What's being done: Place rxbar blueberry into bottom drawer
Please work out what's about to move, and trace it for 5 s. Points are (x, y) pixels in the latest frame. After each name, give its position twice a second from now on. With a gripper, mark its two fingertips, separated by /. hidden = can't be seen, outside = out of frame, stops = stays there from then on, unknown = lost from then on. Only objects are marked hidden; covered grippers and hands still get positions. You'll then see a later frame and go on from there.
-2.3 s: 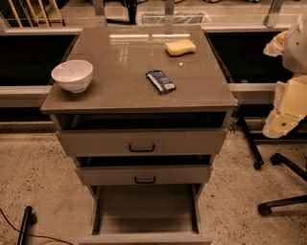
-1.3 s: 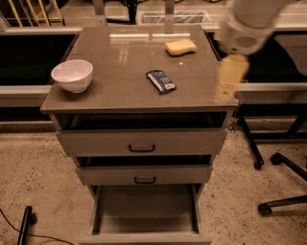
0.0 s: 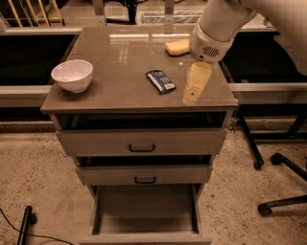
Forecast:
robot gripper with yellow fingers: (189, 102)/(191, 81) (171, 102)/(176, 81) (157, 100)/(166, 79) (151, 96)/(160, 76) (148, 93)/(160, 73) (147, 94)/(161, 73) (147, 94)/(161, 73) (148, 93)/(162, 72) (149, 92)/(163, 71) (150, 91)/(163, 71) (151, 89)/(164, 71)

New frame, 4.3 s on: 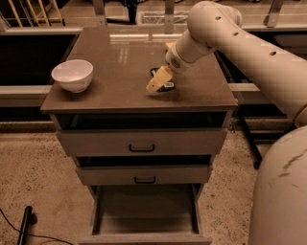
blue rxbar snack bar: (163, 80) (163, 80) (161, 81) (159, 82) (157, 84) (148, 97) (139, 111) (134, 125) (139, 139) (143, 154) (159, 165)
robot gripper with yellow fingers: (149, 91)/(163, 71) (151, 90)/(164, 71) (151, 89)/(162, 73) (151, 88)/(159, 76) (152, 87)/(156, 79) (144, 101)/(146, 91) (136, 116)/(135, 102) (133, 131)/(130, 115) (138, 147)/(134, 129) (143, 162)/(139, 144) (158, 174)/(156, 156)

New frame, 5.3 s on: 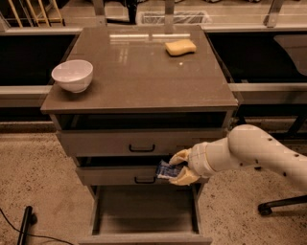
blue rxbar snack bar: (174, 171) (173, 173) (178, 193) (179, 210) (178, 216) (175, 215) (169, 214) (162, 216) (158, 218) (156, 218) (155, 218)
robot gripper with yellow fingers: (171, 181)/(171, 163) (170, 184)/(170, 165) (175, 201)/(176, 185) (177, 219)/(178, 202) (176, 224)/(177, 208) (173, 224)/(174, 207) (166, 222)/(167, 207) (160, 223)/(161, 209) (155, 225)/(157, 211) (154, 225)/(156, 211) (153, 225)/(154, 212)

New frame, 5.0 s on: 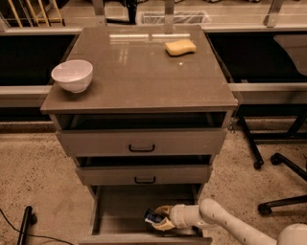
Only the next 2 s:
robot gripper with yellow fingers: (153, 225)/(154, 212) (151, 224)/(154, 211) (150, 223)/(153, 210) (151, 223)/(155, 205) (152, 233)/(160, 197)

